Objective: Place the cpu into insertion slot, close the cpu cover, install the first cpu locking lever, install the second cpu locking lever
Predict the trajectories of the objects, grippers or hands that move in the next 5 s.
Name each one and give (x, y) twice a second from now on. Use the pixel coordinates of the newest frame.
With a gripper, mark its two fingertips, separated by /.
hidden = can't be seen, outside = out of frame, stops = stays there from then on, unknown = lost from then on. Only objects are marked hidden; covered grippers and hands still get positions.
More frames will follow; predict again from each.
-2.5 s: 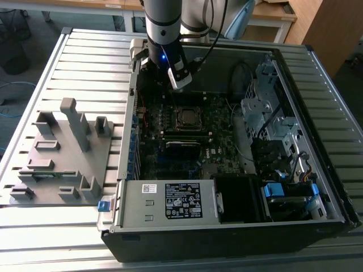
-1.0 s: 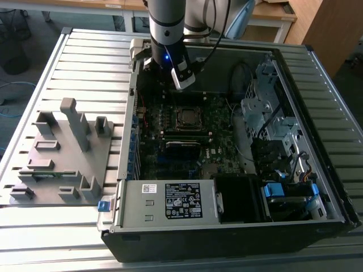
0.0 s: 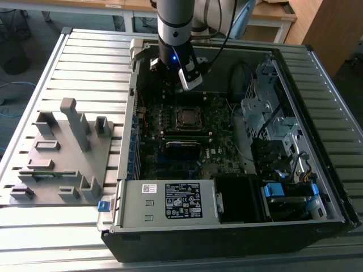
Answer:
metal CPU locking lever: (176, 97) (179, 98) (183, 99) (186, 100) stops
black robot gripper: (171, 94)/(174, 94) (174, 94)/(176, 94) (177, 95)/(179, 95) (179, 95)/(181, 95) (180, 95)/(183, 95) stops

